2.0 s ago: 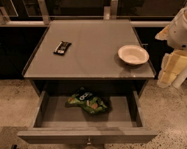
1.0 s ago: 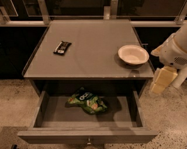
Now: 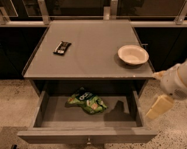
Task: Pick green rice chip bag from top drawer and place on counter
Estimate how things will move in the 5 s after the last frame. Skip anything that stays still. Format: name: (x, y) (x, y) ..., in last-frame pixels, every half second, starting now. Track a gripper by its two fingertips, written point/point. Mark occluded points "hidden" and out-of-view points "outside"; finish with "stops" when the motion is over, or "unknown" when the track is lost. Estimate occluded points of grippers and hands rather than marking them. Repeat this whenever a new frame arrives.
robot gripper: (146, 120)/(153, 75) (137, 133)/(146, 89) (128, 137)/(140, 97) (119, 132)/(134, 97) (107, 119)/(125, 89) (104, 117)/(122, 89) (103, 117)/(124, 90) (96, 117)/(117, 92) (91, 118)/(111, 95) (86, 117)/(107, 93) (86, 113)/(102, 94)

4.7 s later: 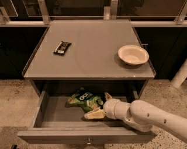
green rice chip bag: (87, 101) (87, 100) (87, 100) (89, 101) (90, 102) (97, 103) (101, 94) (99, 92) (94, 91) (90, 85) (85, 74)
robot gripper: (85, 116)/(105, 93) (86, 112)/(101, 95) (88, 109)/(99, 97) (90, 110)/(101, 99) (92, 110)/(103, 100) (99, 110)/(111, 100) (105, 102)/(117, 90) (102, 98)/(115, 85) (99, 95)/(111, 81) (94, 89)/(105, 73) (88, 79)/(100, 61)

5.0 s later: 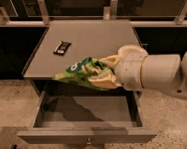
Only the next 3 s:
green rice chip bag: (85, 74) (80, 59) (81, 52) (82, 53) (84, 54) (85, 54) (88, 59)
robot gripper: (88, 79)/(100, 61) (84, 64)/(95, 46) (86, 56)/(96, 42) (88, 56)/(97, 43) (89, 56)/(98, 45) (89, 58)/(101, 42) (89, 68)/(106, 36)

